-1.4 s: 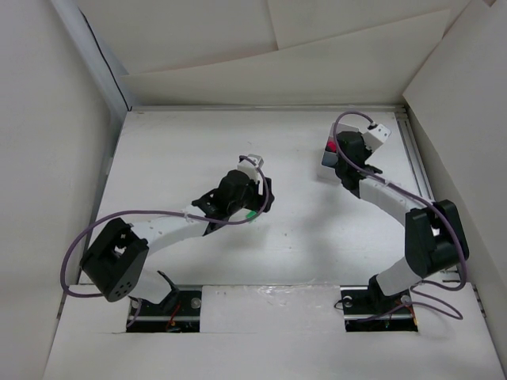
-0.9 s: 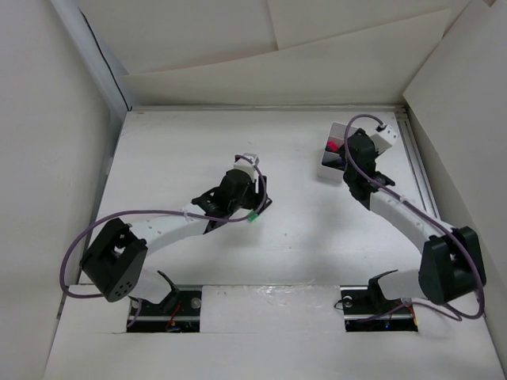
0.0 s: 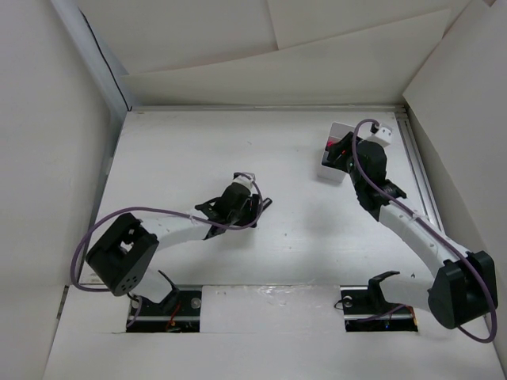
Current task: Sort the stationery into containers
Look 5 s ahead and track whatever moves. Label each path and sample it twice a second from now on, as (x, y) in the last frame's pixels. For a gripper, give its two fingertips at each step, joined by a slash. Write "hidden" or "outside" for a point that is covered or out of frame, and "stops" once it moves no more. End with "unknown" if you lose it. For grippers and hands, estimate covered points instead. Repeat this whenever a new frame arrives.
black highlighter with green cap: (260, 210) (260, 210) hidden (269, 192) (272, 193) (275, 196) (278, 196) (288, 188) (321, 162) (341, 155) (336, 162)
robot's left gripper: (242, 214)/(257, 217) (244, 214)/(258, 217) (256, 216)/(263, 218) (257, 206)/(264, 208) (263, 207)/(269, 209) (266, 205)/(273, 207) (268, 208)/(274, 210) (259, 203)/(283, 211) (247, 193)/(272, 198) (238, 190)/(266, 195) (236, 190)/(264, 194)
robot's right gripper: (331, 145)/(344, 152) (326, 148)/(339, 154) (323, 148)/(337, 154) (303, 152)/(322, 158) (284, 177)/(301, 179) (276, 184)/(291, 186) (277, 184)/(279, 184) (283, 176)/(285, 176) (336, 143)/(339, 145) (353, 142)/(355, 144) (339, 145)/(344, 148)

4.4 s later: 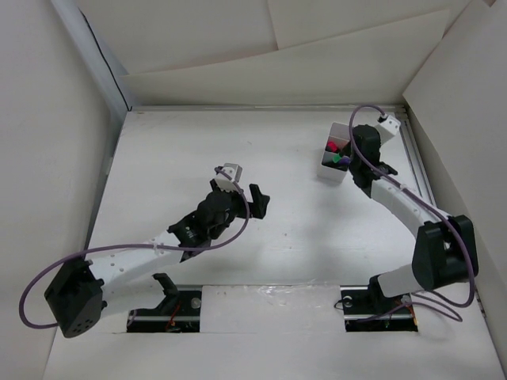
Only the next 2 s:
black highlighter with green cap: (342, 153) (336, 161) (334, 164) stops
robot's left gripper: (242, 191)/(269, 196) (236, 190)/(264, 194) (236, 191)/(264, 194) (234, 191)/(262, 194) (228, 194)/(256, 193)
robot's right gripper: (353, 140)/(356, 141) (344, 145)/(346, 146) (338, 134)/(359, 149) (332, 166)/(353, 177) (306, 190)/(328, 193)

